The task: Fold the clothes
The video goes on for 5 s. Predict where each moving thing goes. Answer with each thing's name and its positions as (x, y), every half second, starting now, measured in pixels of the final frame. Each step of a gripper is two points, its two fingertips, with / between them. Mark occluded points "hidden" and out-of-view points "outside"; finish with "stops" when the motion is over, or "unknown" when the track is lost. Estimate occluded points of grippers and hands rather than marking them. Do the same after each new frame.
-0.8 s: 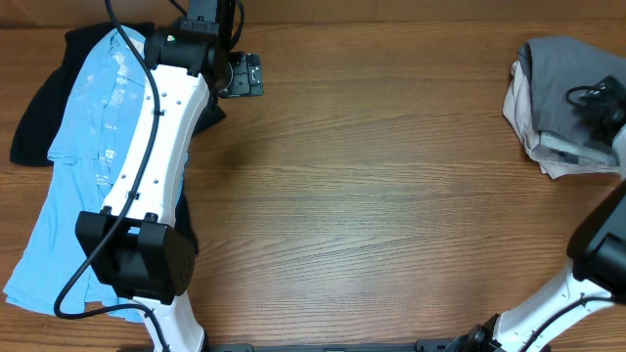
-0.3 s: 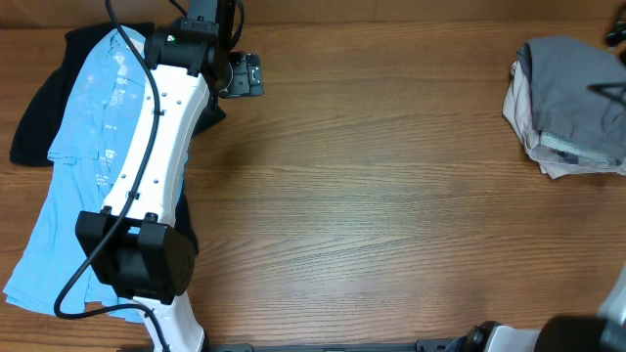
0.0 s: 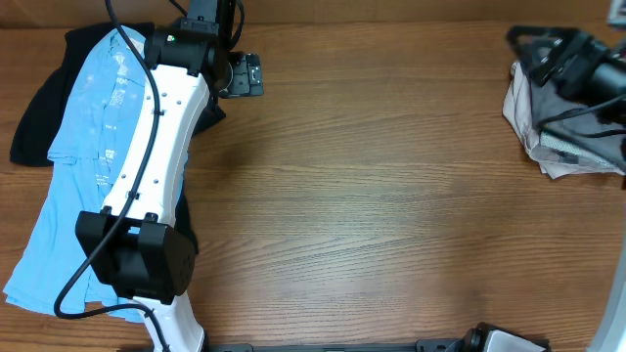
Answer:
robot's left gripper: (199, 87)/(250, 82) (199, 87)/(250, 82) (199, 87)/(250, 82) (199, 87)/(250, 82) (199, 87)/(250, 82) (199, 87)/(250, 82) (199, 87)/(250, 82) (199, 87)/(250, 82) (202, 75)/(253, 69) (179, 40)/(238, 29) (139, 151)/(190, 134)
robot's right gripper: (504, 38)/(525, 45) (490, 55)/(513, 66) (488, 91)/(545, 95) (455, 171)/(505, 170) (442, 194)/(489, 189) (440, 203)/(486, 197) stops

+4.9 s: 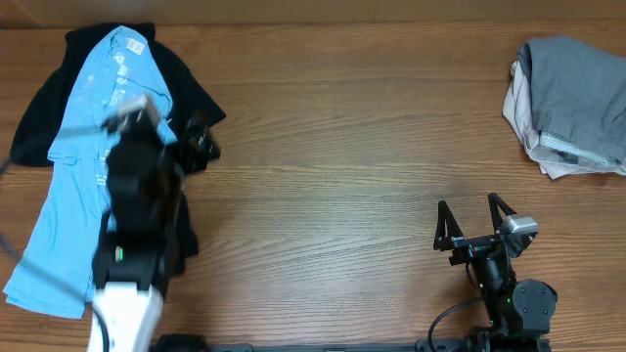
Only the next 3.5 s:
robot's left gripper: (145, 134)/(197, 117) (135, 195)/(183, 178) (140, 208)/(187, 194) (145, 217)/(191, 202) stops

